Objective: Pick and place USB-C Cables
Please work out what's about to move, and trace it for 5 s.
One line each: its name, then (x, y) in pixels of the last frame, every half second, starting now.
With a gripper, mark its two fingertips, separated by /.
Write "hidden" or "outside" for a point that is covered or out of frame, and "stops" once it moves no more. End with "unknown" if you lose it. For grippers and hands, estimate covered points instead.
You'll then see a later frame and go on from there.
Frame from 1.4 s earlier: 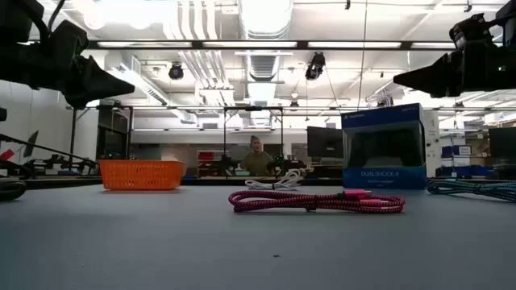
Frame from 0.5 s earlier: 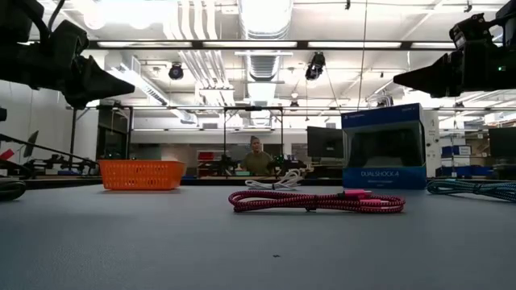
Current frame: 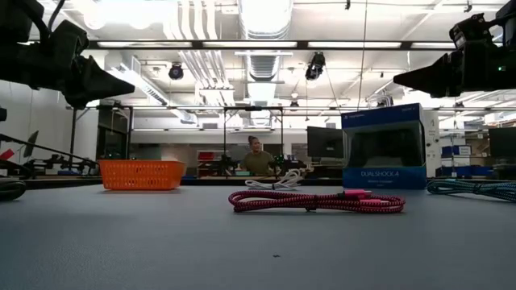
robot's left gripper: (134, 95)/(134, 95) (134, 95)/(134, 95) (134, 95)/(134, 95) (134, 95)/(134, 95) (134, 95)/(134, 95) (136, 83)/(136, 83) (137, 61)/(137, 61) (139, 58)/(139, 58) (157, 72)/(157, 72) (182, 58)/(182, 58) (199, 41)/(199, 41)
robot's right gripper: (393, 97)/(393, 97) (393, 97)/(393, 97) (393, 97)/(393, 97) (393, 97)/(393, 97) (393, 97)/(393, 97) (393, 95)/(393, 95) (394, 86)/(394, 86) (404, 45)/(404, 45) (414, 25)/(414, 25) stops

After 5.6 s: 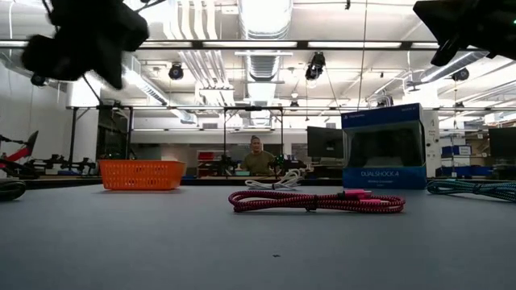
black coiled cable: (8, 190) (8, 190) (8, 190) (8, 190) (8, 190) (12, 189) (12, 189) (12, 189) (13, 186) (29, 168) (93, 118)
robot's left gripper: (118, 88)/(118, 88) (5, 115)/(5, 115) outside outside outside outside outside outside outside outside (103, 77)/(104, 75)

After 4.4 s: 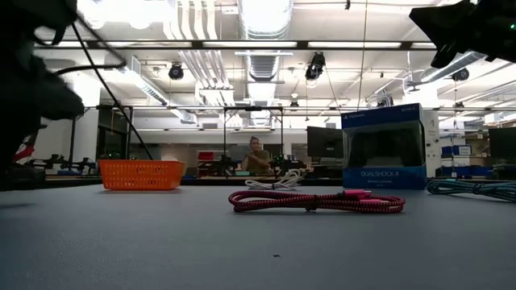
black coiled cable: (16, 178) (81, 128) (145, 78) (192, 44) (167, 97) (165, 115) (156, 130) (149, 141) (146, 147) stops
robot's left gripper: outside (76, 93)/(77, 91) (177, 45)/(178, 42) (199, 52)/(199, 51) (172, 102)/(171, 102) (169, 120)/(168, 120) (152, 137)/(151, 137) (150, 146)/(148, 147) (148, 150)/(147, 150) (147, 153)/(145, 154) (154, 152)/(153, 153)
robot's right gripper: (411, 31)/(411, 31) (411, 31)/(411, 31) (411, 31)/(411, 31) (411, 31)/(411, 31) (407, 39)/(407, 39) (431, 3)/(431, 3) outside outside outside outside outside

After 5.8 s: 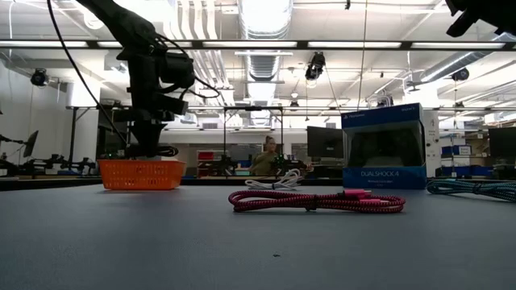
black coiled cable: (150, 151) (148, 157) (147, 162) (145, 167) (146, 168) (146, 169) (144, 176) stops
robot's left gripper: (152, 155)/(150, 155) (150, 156)/(148, 157) (148, 164)/(146, 165) (148, 168)/(147, 169) (150, 169)/(149, 170) (151, 171)/(149, 172) (148, 177)/(147, 178) (148, 176)/(147, 177) (149, 175)/(146, 177) (157, 151)/(154, 154) (186, 95)/(187, 95)
robot's right gripper: outside outside outside outside outside outside outside outside outside outside (428, 1)/(428, 1)

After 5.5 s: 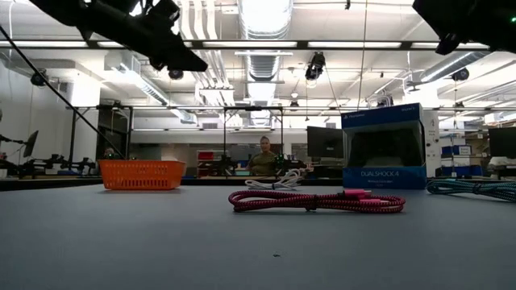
robot's left gripper: (205, 69)/(206, 67) (208, 68)/(210, 66) (210, 64)/(211, 61) (236, 73)/(238, 70) (269, 101)/(271, 101) (267, 140)/(266, 142) (280, 157)/(281, 159) (279, 167)/(280, 170) (279, 167)/(280, 170) (277, 169)/(279, 172) (273, 177)/(276, 181)
robot's right gripper: (414, 22)/(414, 22) (411, 31)/(411, 31) (405, 40)/(405, 40) (413, 18)/(413, 18) (418, 8)/(418, 8) outside (421, 3)/(421, 3) (419, 5)/(419, 5) stops

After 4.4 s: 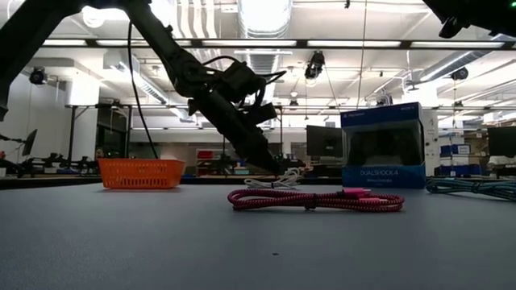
white coiled cable: (276, 182) (276, 182) (276, 182) (276, 182) (275, 182) (275, 182) (275, 181) (286, 154) (298, 109) (295, 60) (266, 27)
robot's left gripper: (277, 169)/(279, 172) (275, 176)/(277, 179) (265, 186)/(268, 189) (266, 186)/(268, 187) (271, 167)/(273, 167) (260, 186)/(266, 187) (262, 188)/(262, 188) (272, 161)/(272, 161) (287, 116)/(287, 116) (285, 73)/(285, 73) (243, 34)/(243, 34)

